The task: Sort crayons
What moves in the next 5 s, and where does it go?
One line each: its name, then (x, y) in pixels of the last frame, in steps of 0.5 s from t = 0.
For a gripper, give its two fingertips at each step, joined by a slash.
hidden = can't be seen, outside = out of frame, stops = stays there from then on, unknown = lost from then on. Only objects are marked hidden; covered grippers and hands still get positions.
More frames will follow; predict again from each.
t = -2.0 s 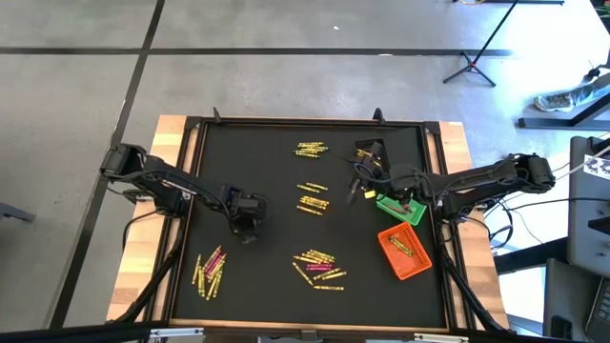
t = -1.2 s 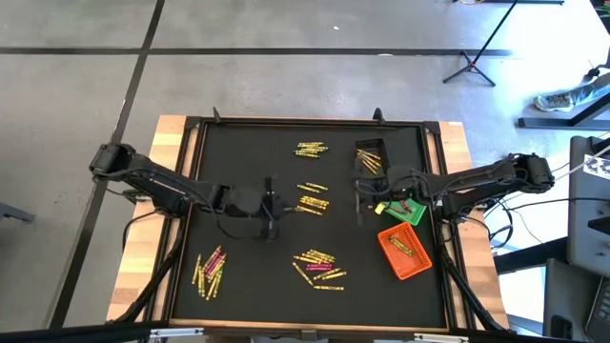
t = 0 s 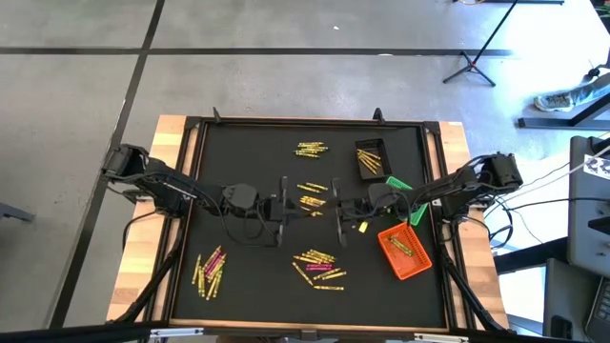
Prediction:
yellow crayon: (312, 213) (320, 207) hidden hidden hidden (373, 171) stops
left gripper: (307, 215)/(307, 211) (304, 215)/(304, 198) (303, 214)/(302, 194) (302, 212)/(300, 193) (297, 208)/(294, 189) (271, 217)/(270, 200) (229, 246)/(241, 236) (201, 264)/(217, 264) (193, 266)/(208, 268) (192, 264)/(205, 268) (193, 264)/(197, 266)
right gripper: (316, 217)/(315, 212) (324, 209)/(324, 204) (343, 191)/(345, 187) (366, 171)/(368, 167) (366, 172)/(369, 165) (356, 173)/(364, 156) stops

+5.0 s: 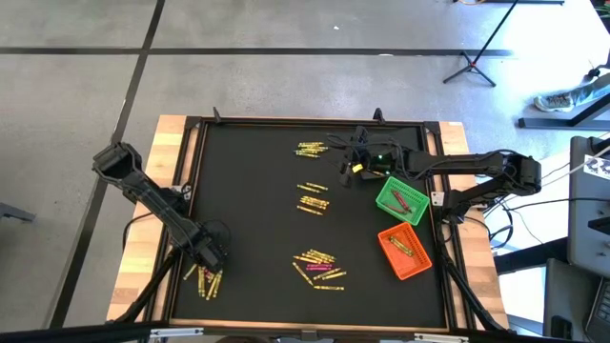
yellow-green crayon: (193, 269) (224, 248) (256, 228) (284, 210) (297, 205) (305, 204) (327, 200) (361, 198) (377, 216) (395, 247) (395, 249)
left gripper: (193, 264)/(197, 266) (225, 246)/(228, 245) (257, 228)/(258, 225) (284, 212)/(284, 208) (294, 207)/(294, 203) (298, 207)/(298, 202) (294, 212)/(294, 199) (293, 213)/(292, 195) (295, 209)/(294, 191) stops
right gripper: (356, 175)/(363, 159) (345, 187)/(350, 170) (335, 198)/(337, 181) (324, 208)/(323, 191) (312, 212)/(311, 195) (310, 208)/(309, 200) (330, 204)/(331, 198) (363, 202)/(365, 197) (380, 219)/(382, 215) (398, 248)/(396, 244) (399, 252)/(396, 245)

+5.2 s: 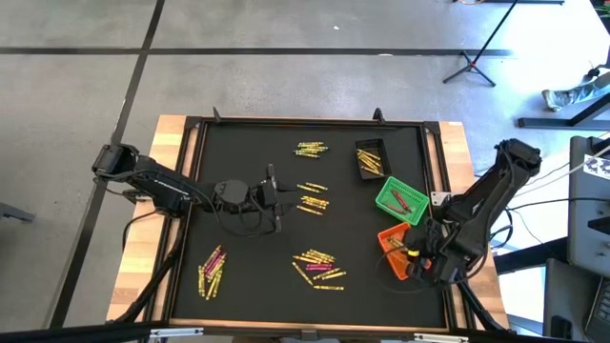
left gripper: (297, 206)/(295, 189) (281, 217)/(279, 200) (238, 239)/(246, 234) (210, 254)/(223, 257) (205, 256)/(217, 261) (206, 255)/(215, 260) (207, 255)/(213, 259) (207, 255)/(211, 258) (206, 253)/(210, 256) (205, 252)/(209, 254) (216, 246)/(219, 247)
right gripper: (399, 254)/(396, 246) (373, 239)/(374, 222) (347, 216)/(349, 197) (338, 206)/(340, 187) (337, 205)/(339, 187) (337, 205)/(339, 187) (337, 205)/(339, 187) stops

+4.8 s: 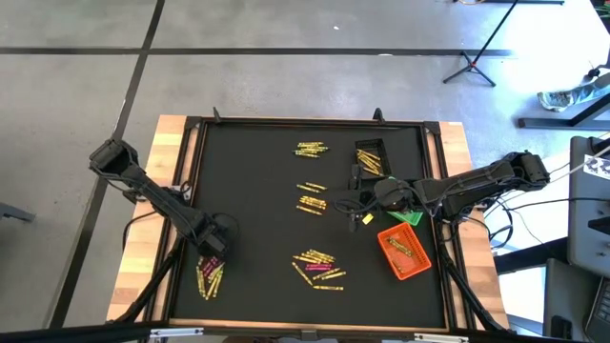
yellow crayon: (204, 254) (234, 241) (264, 228) (294, 215) (306, 217) (311, 222) (316, 217) (366, 187) (373, 170) (370, 163) (366, 163)
left gripper: (204, 251)/(208, 252) (234, 239)/(236, 239) (264, 228)/(265, 226) (294, 217)/(294, 213) (305, 220)/(305, 215) (308, 224)/(308, 220) (308, 227)/(306, 212) (304, 227)/(302, 211) stops
right gripper: (335, 206)/(336, 188) (332, 211)/(333, 192) (330, 215)/(329, 197) (328, 220)/(326, 202) (320, 224)/(317, 208) (316, 226)/(315, 217) (319, 219)/(318, 214) (368, 190)/(369, 185) (375, 174)/(378, 170) (370, 167)/(373, 163) (365, 166)/(369, 163)

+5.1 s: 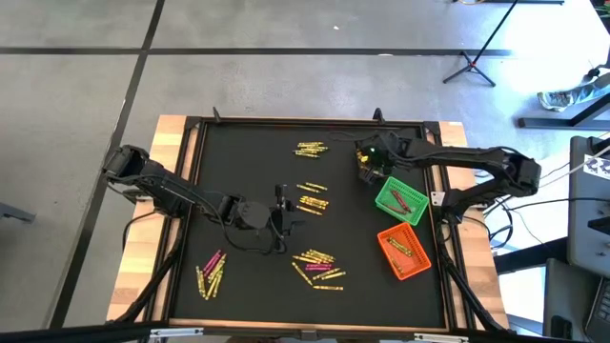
left gripper: (305, 223)/(302, 207) (301, 224)/(299, 208) (289, 229)/(289, 213) (256, 247)/(258, 231) (224, 264)/(228, 249) (199, 277)/(203, 263) (202, 275)/(202, 264) (208, 265)/(220, 267) (208, 259)/(219, 265) stops
right gripper: (364, 166)/(368, 163) (357, 170)/(365, 159) (348, 176)/(355, 160) (339, 184)/(344, 167) (335, 188)/(339, 171) (332, 191)/(335, 174) stops

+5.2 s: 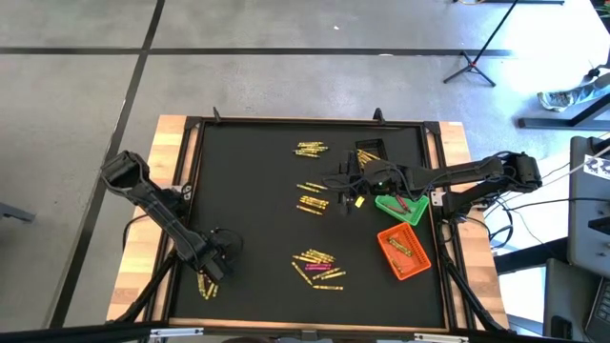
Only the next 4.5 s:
pink crayon: hidden hidden (275, 236) (295, 233) (304, 229) (320, 230) (346, 231) (380, 223) (391, 208) (394, 205)
left gripper: (211, 259)/(214, 262) (244, 248)/(245, 247) (275, 238)/(275, 234) (296, 235)/(296, 231) (303, 231)/(303, 227) (302, 238)/(303, 230) (298, 247)/(299, 233) (300, 245)/(300, 231) (301, 240)/(301, 226) (288, 244)/(288, 230)
right gripper: (332, 191)/(335, 174) (330, 202)/(330, 184) (327, 216)/(325, 199) (317, 243)/(314, 226) (311, 238)/(309, 224) (323, 235)/(322, 227) (349, 233)/(349, 229) (382, 225)/(383, 221) (392, 210)/(394, 206) (393, 208)/(396, 203)

